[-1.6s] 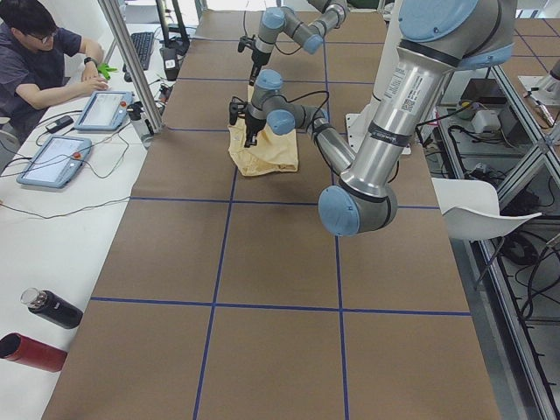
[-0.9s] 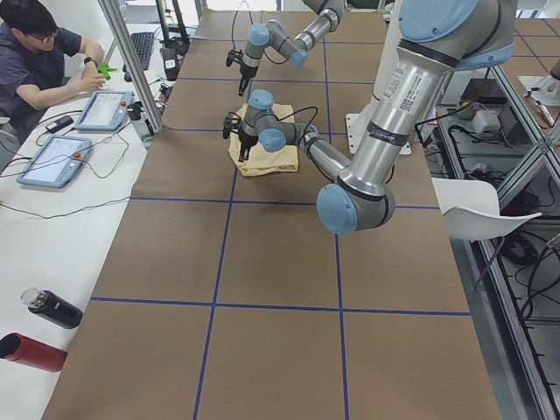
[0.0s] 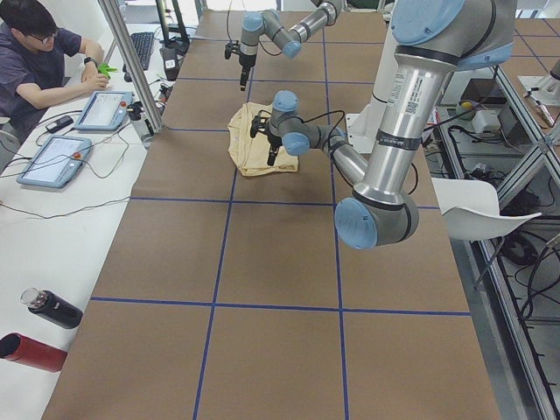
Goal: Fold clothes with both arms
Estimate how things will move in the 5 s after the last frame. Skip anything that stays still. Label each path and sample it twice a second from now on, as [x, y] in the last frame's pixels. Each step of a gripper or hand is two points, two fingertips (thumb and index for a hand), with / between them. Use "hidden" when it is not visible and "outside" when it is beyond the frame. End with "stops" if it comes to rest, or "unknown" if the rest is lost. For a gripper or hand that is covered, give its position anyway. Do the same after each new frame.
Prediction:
pale yellow shirt: [263, 140] [263, 140] [262, 140] [261, 140] [260, 141] [255, 144] [245, 151] [235, 159] stops
robot's left gripper: [277, 166]/[282, 149] [294, 169]/[298, 153] [295, 169]/[298, 155] [295, 168]/[297, 160] [293, 163]/[293, 163] [271, 175]/[271, 175] [226, 187]/[226, 187] [189, 178]/[189, 178] [177, 176]/[184, 169] [182, 180]/[195, 166] [182, 180]/[196, 166]
robot's right gripper: [244, 90]/[247, 80] [244, 89]/[247, 79] [244, 89]/[247, 79] [244, 89]/[247, 79] [244, 90]/[247, 79] [244, 90]/[247, 79] [244, 90]/[247, 79] [245, 90]/[247, 80] [246, 93]/[249, 83] [246, 112]/[251, 102] [243, 128]/[248, 120]

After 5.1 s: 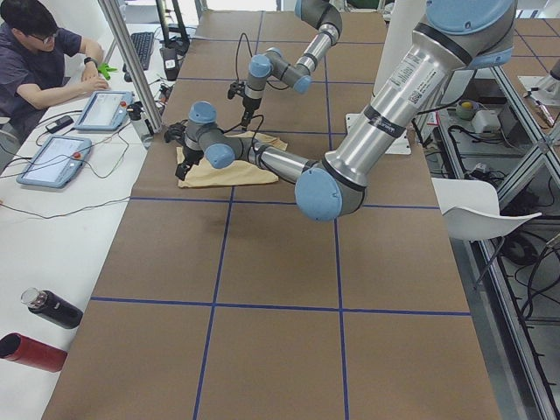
pale yellow shirt: [233, 161] [233, 161] [233, 161] [233, 161] [235, 158] [243, 151] [255, 140] stops
hand (in image, with wristwatch) on the left: [82, 82]/[89, 87] [82, 82]/[89, 87] [82, 82]/[89, 87] [82, 82]/[89, 87] [82, 82]/[89, 87] [84, 82]/[92, 86] [87, 82]/[99, 84] [88, 81]/[102, 84] stops
robot's right gripper: [244, 130]/[248, 123] [248, 133]/[251, 127] [250, 135]/[253, 129] [252, 134]/[252, 133] [253, 132]/[253, 132] [267, 117]/[267, 117] [280, 114]/[280, 113] [270, 120]/[273, 109] [267, 130]/[271, 117] [270, 129]/[272, 120] [274, 119]/[274, 119]

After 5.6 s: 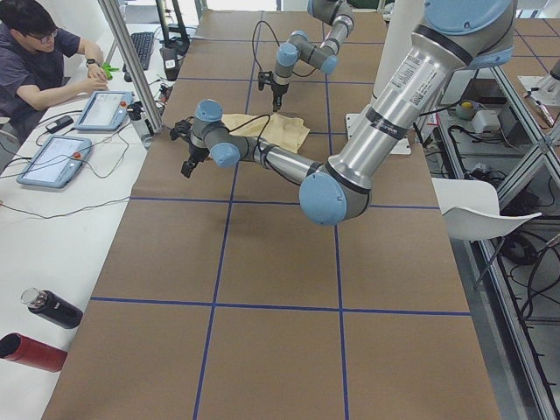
hand (in image, with wristwatch) on the left: [90, 81]/[106, 81] [91, 81]/[106, 82] [91, 81]/[106, 83] [92, 81]/[107, 83] [93, 81]/[108, 84] [93, 81]/[108, 84] [93, 81]/[108, 84] [92, 80]/[105, 83] [87, 77]/[93, 82] [82, 75]/[82, 80] [80, 74]/[76, 80]
robot's left gripper: [188, 177]/[201, 162] [191, 175]/[203, 161] [231, 167]/[240, 149] [272, 162]/[276, 144] [286, 165]/[287, 149] [291, 163]/[291, 152] [292, 163]/[292, 152] [294, 162]/[294, 153] [295, 156]/[295, 156] [298, 150]/[298, 150] [298, 150]/[298, 150]
robot's right gripper: [276, 111]/[276, 105] [274, 114]/[275, 102] [279, 107]/[280, 95] [282, 100]/[283, 89] [282, 99]/[283, 89] [282, 99]/[283, 89] [282, 100]/[283, 89] [282, 100]/[283, 89] [282, 100]/[283, 89] [283, 103]/[285, 92] [281, 114]/[285, 103]

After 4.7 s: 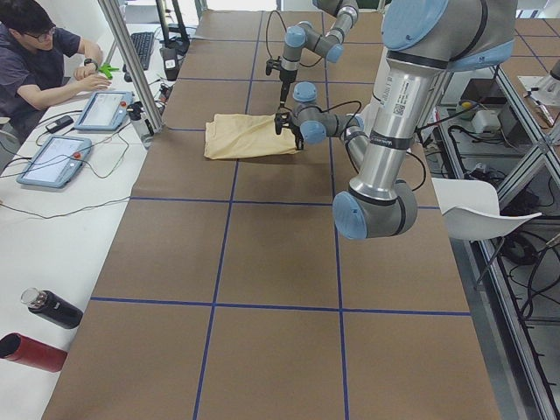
pale yellow shirt: [254, 136] [254, 136] [254, 136] [254, 136] [254, 136] [254, 136] [256, 135] [258, 134] [266, 133] [282, 130] [292, 129]
robot's left gripper: [298, 150]/[298, 150] [298, 150]/[298, 150] [298, 150]/[298, 150] [298, 150]/[298, 149] [298, 149]/[298, 149] [298, 149]/[298, 149] [298, 149]/[298, 148] [298, 147]/[298, 147] [307, 133]/[307, 133] [333, 119]/[333, 119] [328, 124]/[328, 124]
robot's right gripper: [282, 108]/[285, 98] [280, 117]/[285, 108] [279, 121]/[282, 114] [278, 121]/[281, 114] [279, 122]/[281, 117] [279, 122]/[280, 118] [280, 120]/[280, 119] [281, 119]/[281, 118] [290, 109]/[290, 108] [313, 97]/[313, 97] [308, 97]/[308, 97]

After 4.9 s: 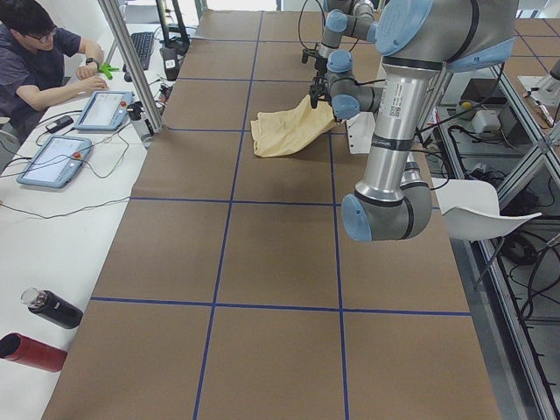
pale yellow shirt: [294, 129] [286, 131] [278, 132] [272, 134] stops
robot's left gripper: [334, 122]/[334, 121] [305, 126]/[305, 125] [282, 125]/[282, 125] [268, 135]/[268, 135] [262, 144]/[262, 143] [251, 152]/[257, 139] [241, 159]/[251, 144] stops
robot's right gripper: [313, 97]/[313, 97] [290, 100]/[290, 100] [274, 101]/[274, 101] [263, 106]/[263, 106] [252, 112]/[253, 109] [247, 108]/[253, 98] [276, 119]/[281, 107] [282, 126]/[284, 120] [269, 125]/[270, 120] [246, 121]/[247, 117] [233, 116]/[234, 112]

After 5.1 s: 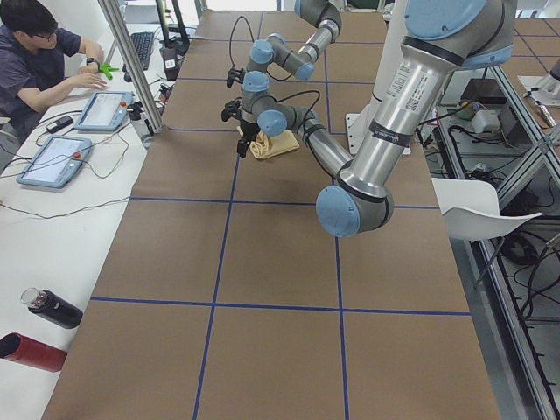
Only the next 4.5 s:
hand (in image, bare wrist) on the right: [100, 77]/[108, 85] [95, 69]/[101, 77] [90, 62]/[96, 70] [87, 60]/[94, 67] stops
robot's left gripper: [243, 157]/[253, 142] [243, 158]/[253, 143] [243, 159]/[254, 144] [243, 159]/[254, 144] [244, 159]/[254, 144] [243, 158]/[253, 144] [245, 156]/[255, 141] [233, 165]/[248, 151] [221, 213]/[241, 196] [237, 279]/[252, 252]
robot's right gripper: [240, 117]/[241, 112] [268, 122]/[269, 114] [271, 123]/[271, 116] [262, 114]/[262, 114] [240, 114]/[240, 114] [233, 118]/[233, 109] [234, 105]/[235, 92] [242, 69]/[241, 58] [252, 31]/[249, 22] [276, 3]/outside

